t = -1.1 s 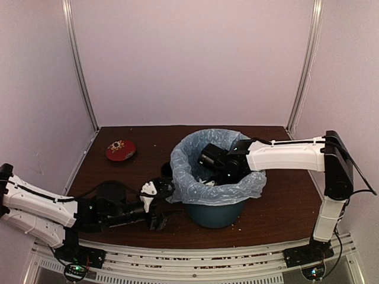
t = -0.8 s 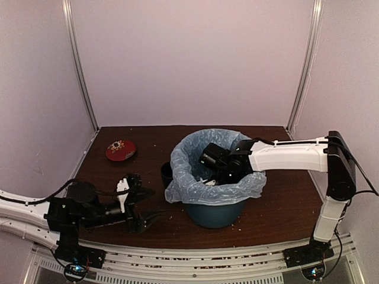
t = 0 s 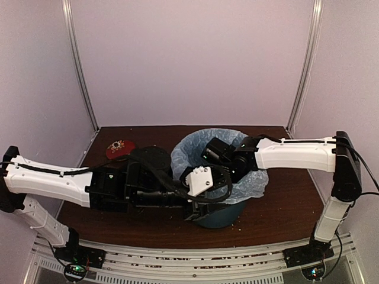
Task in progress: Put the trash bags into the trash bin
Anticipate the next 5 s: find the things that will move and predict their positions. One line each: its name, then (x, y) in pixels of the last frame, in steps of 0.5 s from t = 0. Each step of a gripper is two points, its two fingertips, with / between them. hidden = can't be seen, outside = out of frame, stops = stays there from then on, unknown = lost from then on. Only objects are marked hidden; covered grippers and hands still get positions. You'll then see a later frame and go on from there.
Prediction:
left gripper: (225, 182)/(230, 205) (228, 179)/(233, 201) (223, 176)/(229, 199) (193, 158)/(201, 186) (180, 149)/(192, 175) (169, 167)/(180, 189) (167, 180)/(176, 197) (177, 187)/(183, 199) (174, 191)/(178, 197) (176, 193)/(180, 197) (168, 184)/(173, 194)
right gripper: (207, 198)/(212, 201) (204, 191)/(209, 195) (203, 184)/(207, 187) (202, 183)/(207, 187) (201, 181)/(205, 184) (201, 183)/(206, 187) (201, 184)/(206, 188) (202, 182)/(207, 185) (205, 176)/(210, 179) (199, 153)/(202, 155) (224, 143)/(227, 146)

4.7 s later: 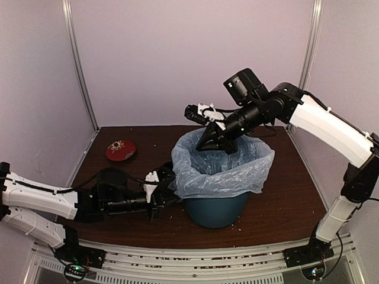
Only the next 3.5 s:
left gripper: (177, 193)/(181, 198) (162, 178)/(168, 192) (142, 157)/(154, 172) (158, 173)/(164, 183) (174, 188)/(175, 193) (175, 188)/(174, 192) (169, 179)/(168, 185) (151, 135)/(146, 150)
right gripper: (196, 148)/(199, 150) (242, 140)/(245, 143) (271, 154)/(273, 157) (267, 168)/(269, 171) (263, 182)/(265, 186) (264, 181)/(267, 185) (267, 173)/(271, 177) (276, 133)/(283, 147)

